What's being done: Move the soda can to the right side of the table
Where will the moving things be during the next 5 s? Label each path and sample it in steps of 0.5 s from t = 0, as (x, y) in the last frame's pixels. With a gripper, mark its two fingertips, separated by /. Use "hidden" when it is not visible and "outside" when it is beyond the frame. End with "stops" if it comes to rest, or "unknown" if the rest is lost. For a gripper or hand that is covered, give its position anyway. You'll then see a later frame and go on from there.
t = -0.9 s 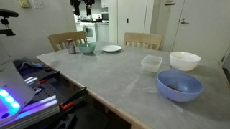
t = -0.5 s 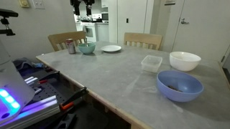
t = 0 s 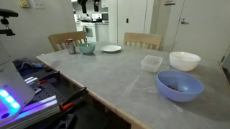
gripper: (97, 11)/(86, 13) (115, 9)/(103, 12) (117, 10)/(105, 12) (117, 10)/(105, 12) (116, 10)/(105, 12) (101, 19)/(91, 21) (94, 24)/(85, 25) (90, 26)/(80, 27) (78, 33)/(70, 32) (74, 37)/(67, 35) (75, 41)/(68, 39)

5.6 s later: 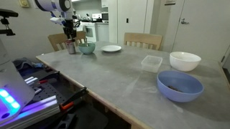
silver and red soda can: (71, 46) (72, 43) (83, 38) (97, 33) (111, 33) (121, 44) (130, 54) (138, 63) (140, 64) (141, 65) (142, 66)
gripper: (74, 41)/(70, 40) (75, 38)/(70, 37) (84, 28)/(79, 28) (102, 25)/(96, 25) (116, 24)/(109, 24) (130, 29)/(123, 28) (145, 44)/(136, 43) (146, 55)/(140, 50) (149, 56)/(143, 50) (150, 54)/(139, 47) (143, 28)/(132, 27)

